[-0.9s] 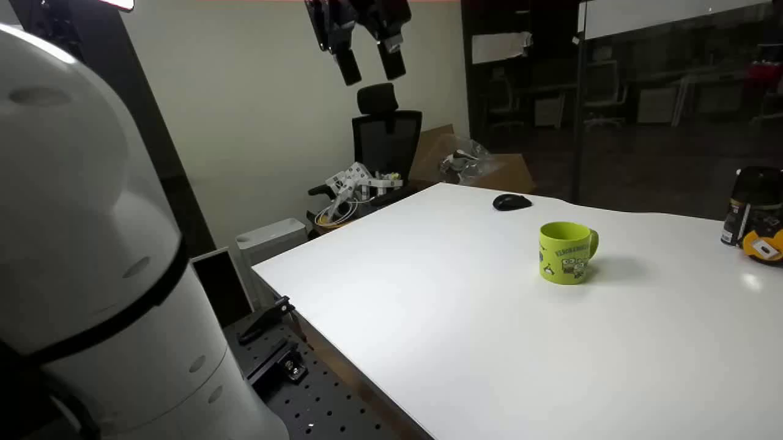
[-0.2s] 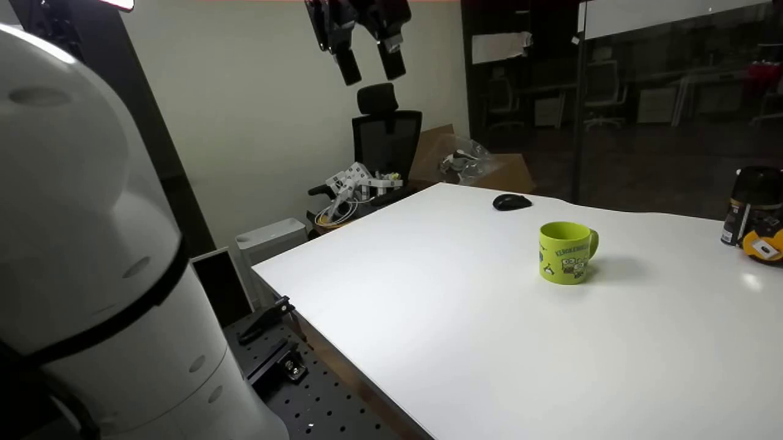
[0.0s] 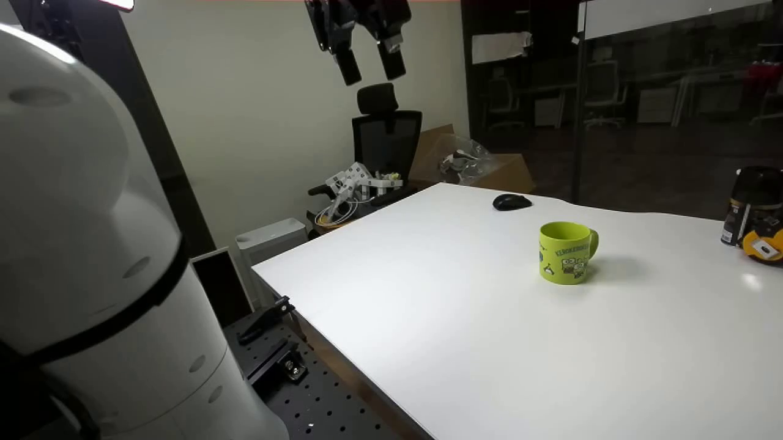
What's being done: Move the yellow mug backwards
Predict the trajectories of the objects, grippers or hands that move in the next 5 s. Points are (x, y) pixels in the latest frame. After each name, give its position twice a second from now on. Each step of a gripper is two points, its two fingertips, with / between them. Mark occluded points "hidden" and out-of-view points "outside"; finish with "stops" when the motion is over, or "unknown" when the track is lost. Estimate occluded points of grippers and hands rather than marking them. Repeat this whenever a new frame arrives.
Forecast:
robot gripper: (354, 83)/(396, 77) (361, 81)/(404, 76) (439, 90)/(487, 92) (478, 128)/(530, 145) (494, 127)/(544, 143) (557, 157)/(611, 174) (558, 192)/(612, 206) (569, 196)/(621, 208) (570, 208)/(616, 223) (565, 220)/(606, 237) (559, 225)/(597, 243)

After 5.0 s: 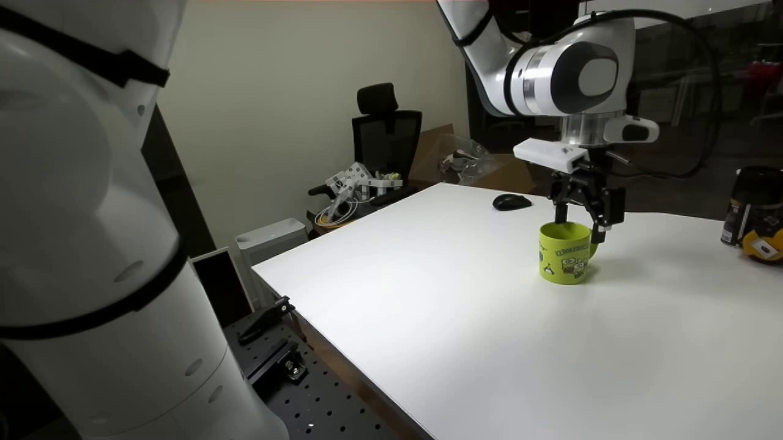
yellow-green mug: (566, 252) (566, 252) (566, 252) (564, 250) (562, 249) (560, 249) (551, 247) (530, 241) (529, 229) (534, 222) (535, 222)
robot gripper: (559, 225)/(597, 243) (556, 230)/(589, 251) (560, 241)/(580, 258) (566, 247)/(576, 256) (570, 251)/(573, 254) (568, 251)/(572, 254) (560, 248)/(564, 251) (541, 236)/(546, 239) (541, 223)/(545, 226) (545, 218)/(550, 222) (545, 218)/(551, 223)

